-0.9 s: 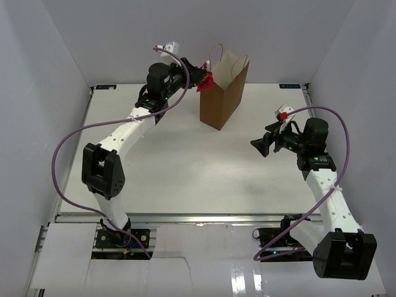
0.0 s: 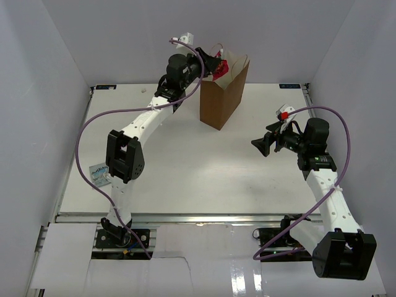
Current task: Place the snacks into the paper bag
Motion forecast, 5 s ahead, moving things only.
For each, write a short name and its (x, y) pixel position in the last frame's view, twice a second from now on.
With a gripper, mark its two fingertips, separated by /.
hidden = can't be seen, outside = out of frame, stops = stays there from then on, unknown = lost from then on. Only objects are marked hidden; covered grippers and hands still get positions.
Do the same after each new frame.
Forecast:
light blue snack packet: (101, 174) (101, 174) (101, 174) (101, 174) (101, 174) (100, 172) (119, 160) (160, 158) (201, 173) (203, 186) (204, 186)
robot's left gripper: (214, 60)/(219, 59) (214, 66)/(219, 65) (210, 68)/(223, 68) (123, 116)/(136, 109) (102, 170)/(113, 154) (97, 179)/(105, 164) (109, 161)/(111, 158) (177, 155)/(178, 154) (200, 177)/(200, 177) (204, 185)/(205, 185) (204, 184)/(206, 184)
robot's right gripper: (252, 140)/(266, 127) (252, 140)/(266, 127) (251, 141)/(265, 127) (242, 149)/(253, 134) (238, 144)/(255, 133) (238, 145)/(254, 133) (237, 145)/(253, 134) (222, 176)/(223, 155) (213, 189)/(207, 170) (210, 189)/(205, 178) (207, 181)/(206, 180)

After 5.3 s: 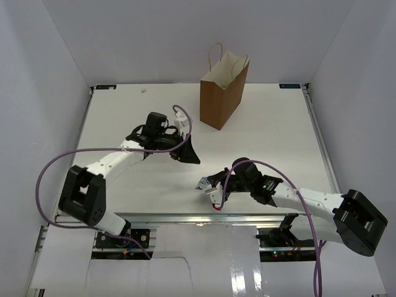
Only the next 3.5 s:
light blue snack packet: (204, 184) (205, 101) (215, 65) hidden hidden hidden hidden hidden
robot's left gripper: (194, 159)/(200, 162) (151, 143)/(170, 146) (146, 141)/(166, 145) (147, 142)/(167, 146) (150, 141)/(169, 147) (152, 141)/(171, 147) (149, 142)/(169, 148) (148, 141)/(168, 147)
robot's right gripper: (208, 179)/(207, 178) (203, 89)/(204, 88) (219, 76)/(220, 76) (217, 74)/(228, 74) (217, 118)/(233, 101) (273, 135)/(295, 133) (284, 134)/(306, 136) (287, 134)/(309, 137)

